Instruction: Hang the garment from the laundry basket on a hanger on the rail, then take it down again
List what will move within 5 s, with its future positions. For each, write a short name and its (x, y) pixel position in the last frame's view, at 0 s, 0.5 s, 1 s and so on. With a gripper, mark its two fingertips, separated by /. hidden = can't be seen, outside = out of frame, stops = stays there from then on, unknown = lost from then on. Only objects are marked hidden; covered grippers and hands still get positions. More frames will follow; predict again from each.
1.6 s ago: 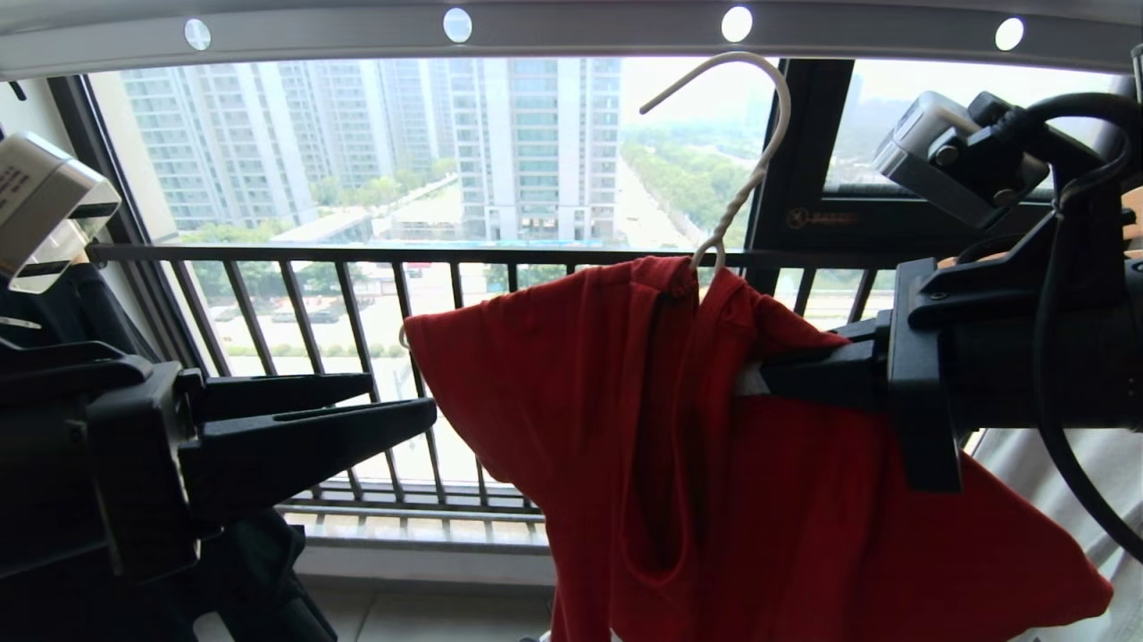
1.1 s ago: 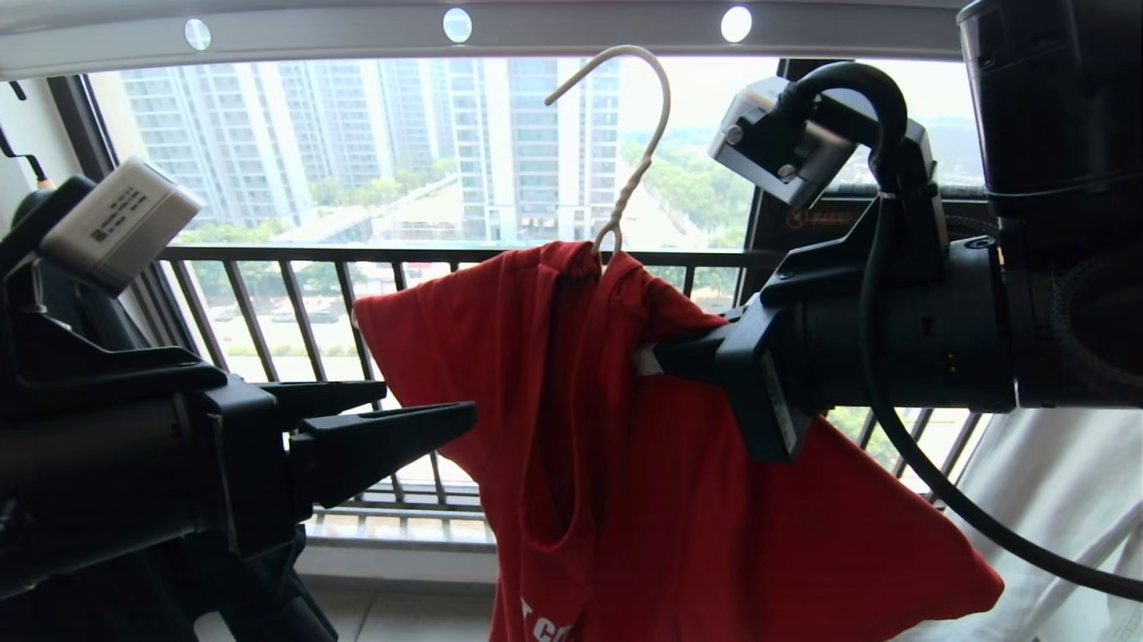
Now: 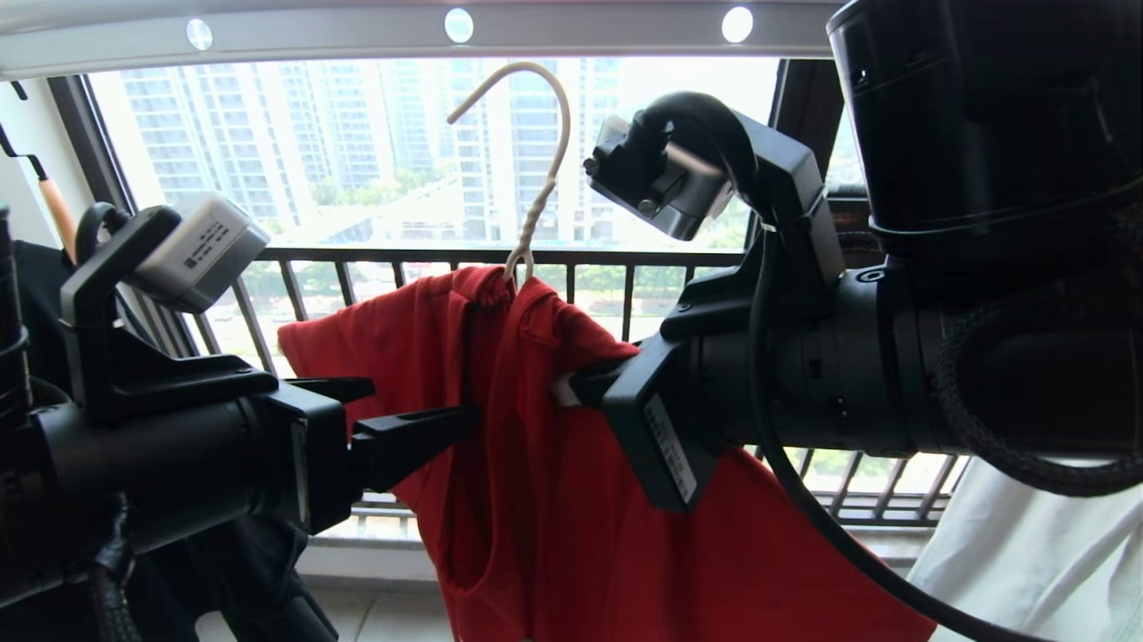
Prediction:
red T-shirt: (582, 485) (575, 492) (567, 498) (555, 501) (545, 514) (549, 527) (562, 524) (574, 521) (613, 504) (641, 494) (615, 499)
white wire hanger: (513, 307) (515, 332) (518, 358) (521, 383) (525, 399) (524, 400) (525, 386) (527, 372) (564, 332) (595, 320) (562, 325)
robot's left gripper: (372, 378)/(476, 405) (392, 389)/(445, 406) (395, 374)/(399, 375) (342, 275)/(346, 275) (341, 319)/(346, 319) (336, 351)/(341, 352) (332, 353)/(335, 355) (331, 367)/(360, 379) (234, 331)/(312, 359) (244, 325)/(295, 339) (318, 352)/(328, 352)
robot's right gripper: (562, 379)/(569, 373) (556, 386)/(563, 379) (572, 407)/(578, 400) (589, 446)/(595, 439) (589, 465)/(595, 456) (586, 471)/(592, 462) (581, 449)/(588, 441) (582, 440)/(588, 432) (612, 413)/(618, 405) (646, 403)/(651, 396) (611, 412)/(617, 404)

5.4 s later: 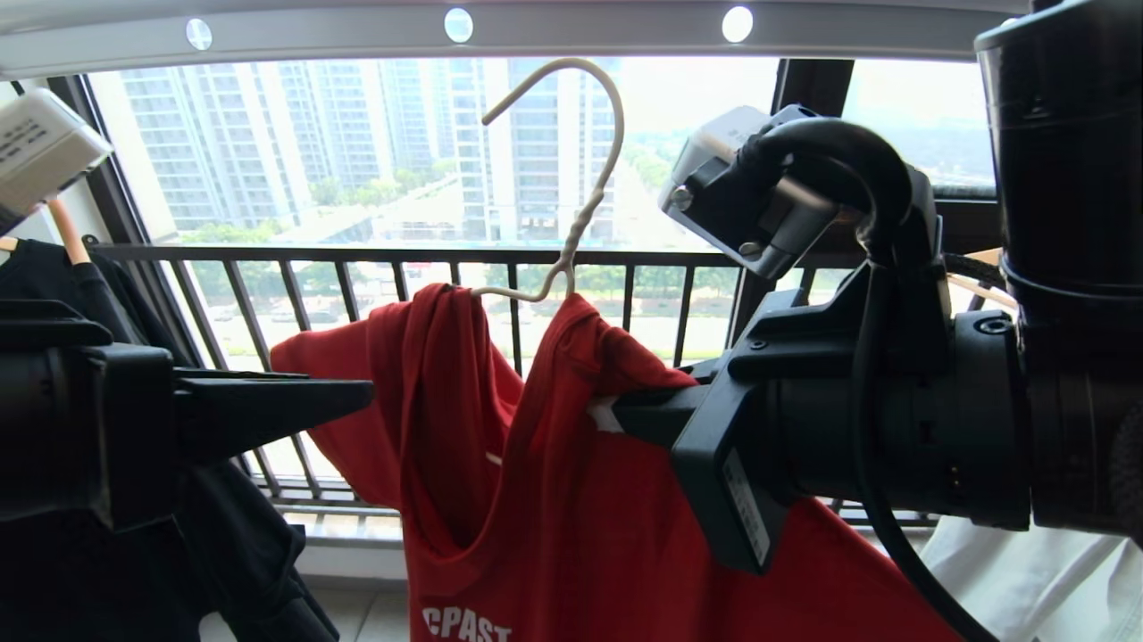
red T-shirt: (602, 494) (602, 481) (598, 467) (597, 465) (595, 462) (575, 472) (553, 484) (554, 477) stops
white wire hanger: (550, 319) (548, 291) (543, 271) (541, 268) (540, 264) (522, 285) (501, 309) (500, 294) (500, 286) stops
robot's left gripper: (306, 376)/(368, 385) (318, 387)/(415, 406) (322, 397)/(432, 423) (347, 404)/(388, 414) (358, 399)/(362, 400) (329, 328)/(333, 328) (327, 376)/(342, 378) (294, 385)/(378, 400) (302, 391)/(379, 408) (336, 401)/(341, 402) (318, 382)/(323, 382)
robot's right gripper: (602, 401)/(608, 394) (598, 381)/(605, 374) (587, 362)/(594, 355) (586, 361)/(594, 355) (586, 356)/(594, 349) (565, 394)/(572, 388) (547, 398)/(554, 391) (547, 381)/(555, 375) stops

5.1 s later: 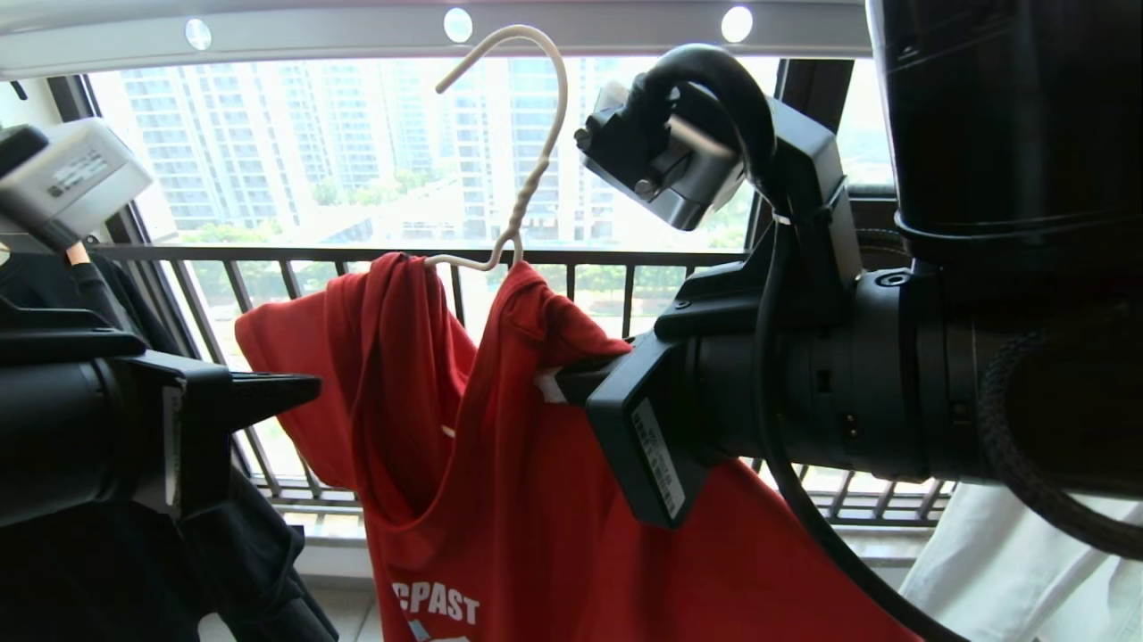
red T-shirt: (559, 471) (550, 467) (548, 467) (553, 465) (556, 464) (549, 467) (521, 486) (488, 497) (452, 501) (439, 500) (442, 496)
white wire hanger: (504, 284) (496, 276) (495, 276) (499, 272) (503, 270) (497, 278) (470, 318) (442, 346) (415, 364) (407, 365) (414, 354)
robot's left gripper: (313, 377)/(318, 378) (320, 382)/(331, 384) (297, 388)/(379, 407) (293, 399)/(377, 421) (328, 406)/(333, 407) (314, 389)/(318, 390) (307, 361)/(312, 361) (308, 276)/(313, 275) (333, 331)/(337, 331) (287, 372)/(290, 374) (269, 385)/(272, 387)
robot's right gripper: (549, 373)/(556, 367) (544, 368)/(552, 362) (542, 368)/(550, 361) (544, 364)/(552, 357) (547, 361)/(555, 355) (545, 367)/(553, 361) (527, 392)/(534, 386) (475, 460)/(483, 452) (449, 469)/(458, 461) (471, 426)/(479, 420) (472, 415)/(480, 408)

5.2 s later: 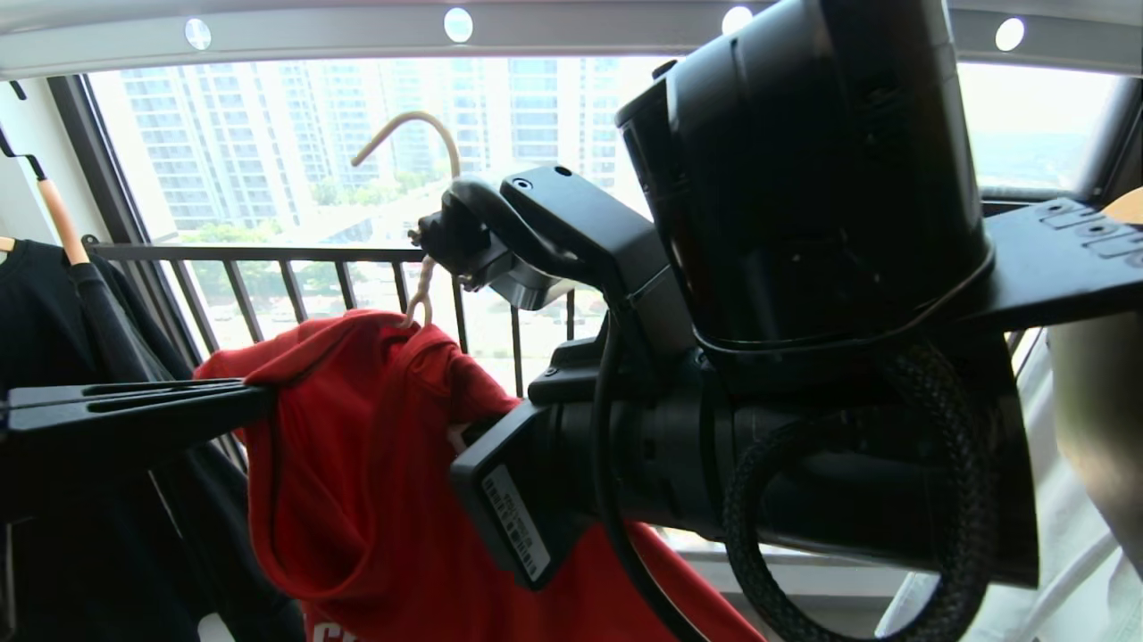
red T-shirt: (443, 494) (430, 500) (430, 502) (508, 479) (625, 462) (681, 447) (691, 441) (666, 441) (624, 444) (606, 444) (605, 443)
white wire hanger: (416, 350) (403, 357) (399, 358) (463, 317) (580, 284) (634, 255) (646, 238) (620, 238) (579, 244) (563, 246) (563, 246)
robot's left gripper: (271, 384)/(274, 386) (295, 339)/(299, 340) (272, 335)/(317, 360) (194, 304)/(265, 336) (200, 313)/(308, 325) (255, 346)/(340, 337) (315, 389)/(375, 381) (323, 387)/(343, 394) (334, 400)/(338, 420) (341, 405)/(331, 433) (335, 414)/(333, 418)
robot's right gripper: (461, 430)/(470, 423) (431, 461)/(441, 454) (442, 443)/(451, 436) (508, 404)/(516, 398) (611, 366)/(618, 362) (667, 337)/(673, 333) (675, 319)/(681, 316) (653, 334)/(658, 330) (614, 339)/(619, 335) (596, 343)/(601, 339) (597, 341)/(602, 337)

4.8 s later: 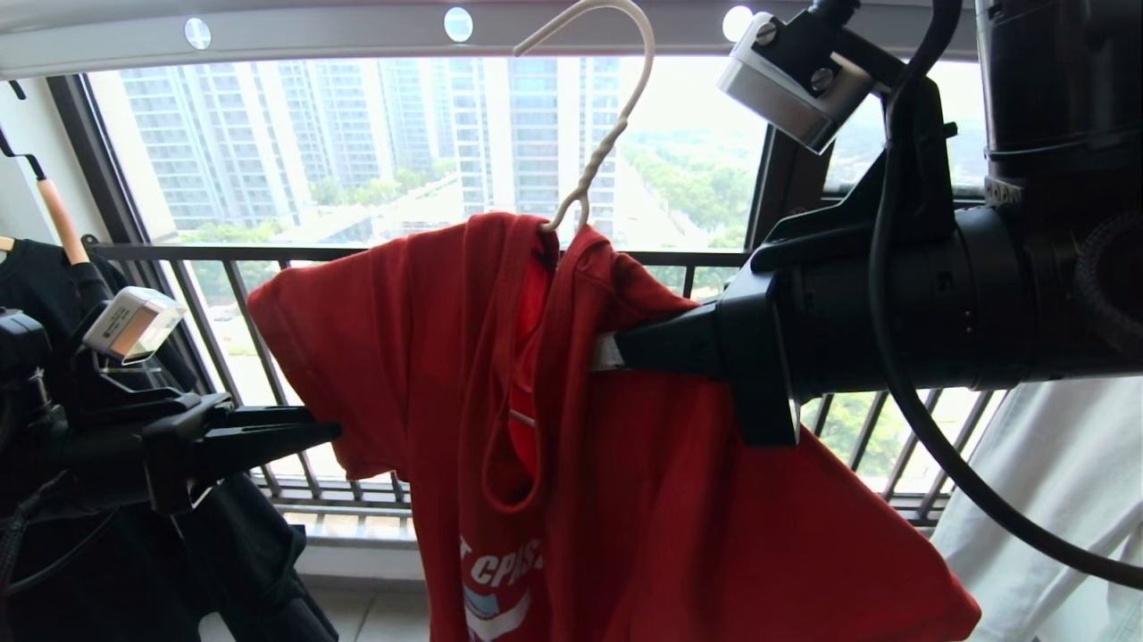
red T-shirt: (604, 444) (608, 442) (614, 442) (612, 442) (617, 443) (664, 447) (705, 462) (740, 432) (737, 397) (718, 381) (721, 389)
white wire hanger: (561, 248) (568, 244) (593, 244) (600, 240) (606, 236) (620, 242) (665, 268) (732, 222) (740, 188) (734, 181) (726, 196)
robot's left gripper: (338, 409)/(332, 426) (314, 401)/(314, 402) (264, 377)/(264, 378) (240, 370)/(240, 371) (238, 366)/(239, 370) (193, 305)/(189, 309) (62, 220)/(59, 219) (5, 167)/(1, 164) outside outside outside
robot's right gripper: (596, 342)/(602, 338) (603, 341)/(608, 337) (624, 339)/(629, 336) (632, 336)/(636, 332) (632, 330)/(637, 326) (638, 333)/(642, 330) (673, 349)/(679, 346) (746, 289)/(752, 288) (746, 249)/(752, 248) (739, 236)/(745, 235) (727, 247)/(733, 246)

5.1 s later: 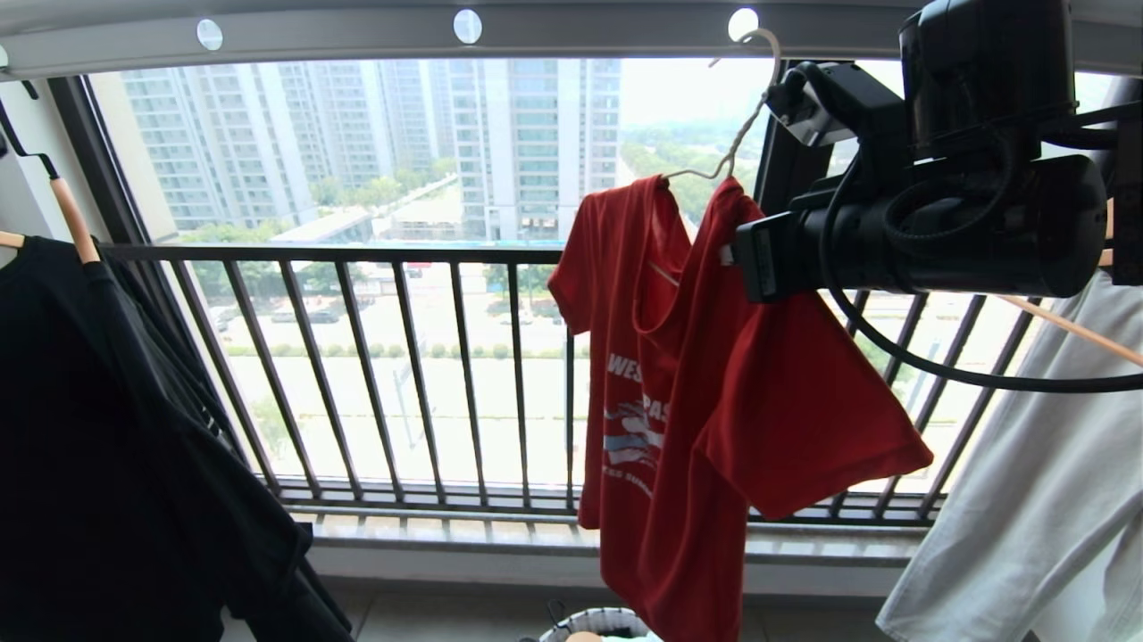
red T-shirt: (723, 392) (744, 393) (748, 395) (742, 396) (732, 392) (750, 392) (749, 391) (734, 389) (728, 392) (728, 401) (736, 410)
robot's right gripper: (727, 252)/(735, 250) (712, 272)/(772, 254) (797, 353)/(882, 318) (865, 362)/(960, 338) (894, 397)/(972, 376) (915, 403)/(978, 393) (896, 410)/(939, 403) (908, 419)/(917, 418) (914, 436)/(915, 436) (928, 470)/(929, 470) (941, 511)/(942, 512)

